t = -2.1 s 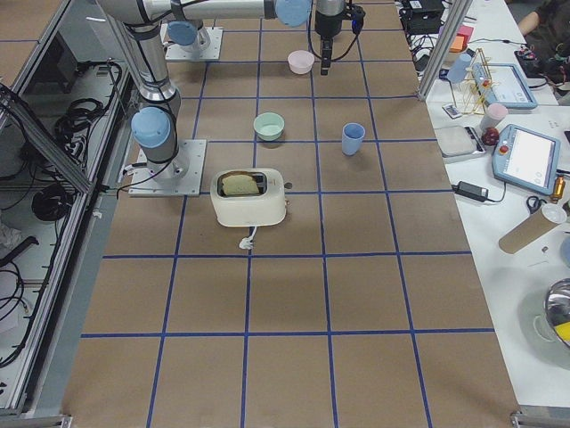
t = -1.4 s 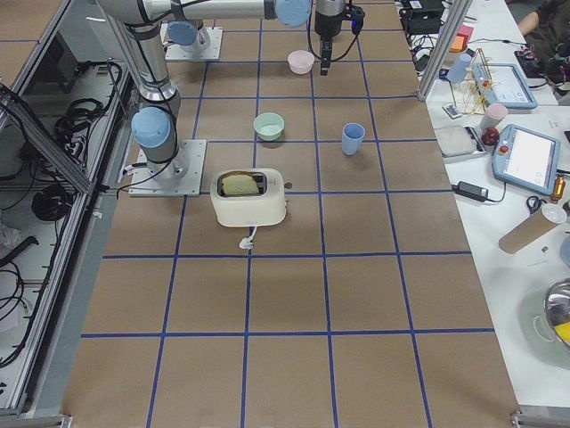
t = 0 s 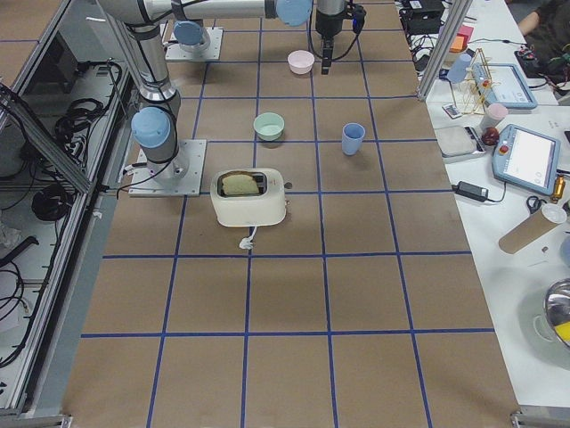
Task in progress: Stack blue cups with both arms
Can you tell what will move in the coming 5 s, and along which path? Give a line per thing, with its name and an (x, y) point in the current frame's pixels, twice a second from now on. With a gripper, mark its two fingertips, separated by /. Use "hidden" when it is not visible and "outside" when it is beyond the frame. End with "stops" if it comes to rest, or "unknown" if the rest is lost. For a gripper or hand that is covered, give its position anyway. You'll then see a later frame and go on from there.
blue cup: hidden hidden hidden hidden (333, 44) (318, 72) (315, 83) stops
robot's left gripper: (330, 5)/(332, 16) (325, 16)/(328, 25) (325, 23)/(326, 25) (336, 23)/(336, 24) (334, 49)/(334, 50) (318, 73)/(318, 73) (316, 80)/(316, 83) (327, 58)/(328, 68) (321, 7)/(322, 16) outside outside
robot's right gripper: (325, 56)/(325, 74) (325, 56)/(325, 74) (325, 56)/(325, 74) (325, 56)/(325, 74) (325, 56)/(325, 74) (326, 57)/(325, 75) (327, 60)/(326, 78) (331, 63)/(330, 82) (350, 76)/(349, 95) (366, 99)/(365, 118) (367, 118)/(365, 138)

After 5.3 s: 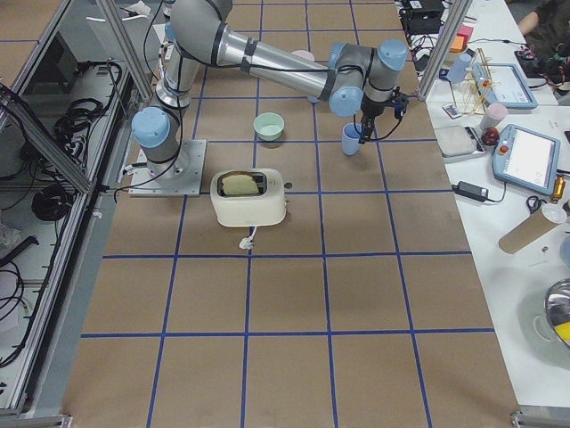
blue cup: (353, 139) (353, 139) (353, 139) (354, 132) (353, 122) (341, 96) (329, 71) (323, 66) (319, 68) (318, 71) (317, 74)
robot's right gripper: (364, 124)/(362, 143) (361, 127)/(359, 146) (356, 133)/(354, 150) (352, 140)/(352, 142) (352, 126)/(352, 127) (338, 86)/(338, 87) (327, 71)/(327, 71) (322, 69)/(322, 69) (319, 70)/(319, 71) (316, 72)/(316, 73) (316, 74)/(316, 75)

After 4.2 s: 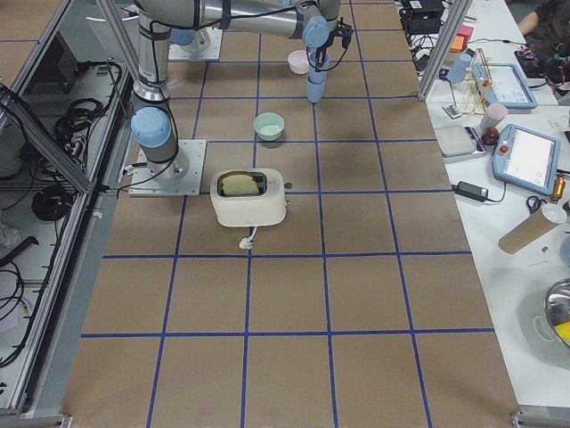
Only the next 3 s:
robot's right gripper: (318, 71)/(318, 71) (316, 73)/(315, 74) (317, 72)/(316, 77) (327, 64)/(327, 80) (342, 67)/(343, 85) (326, 56)/(327, 74) (321, 56)/(322, 74)

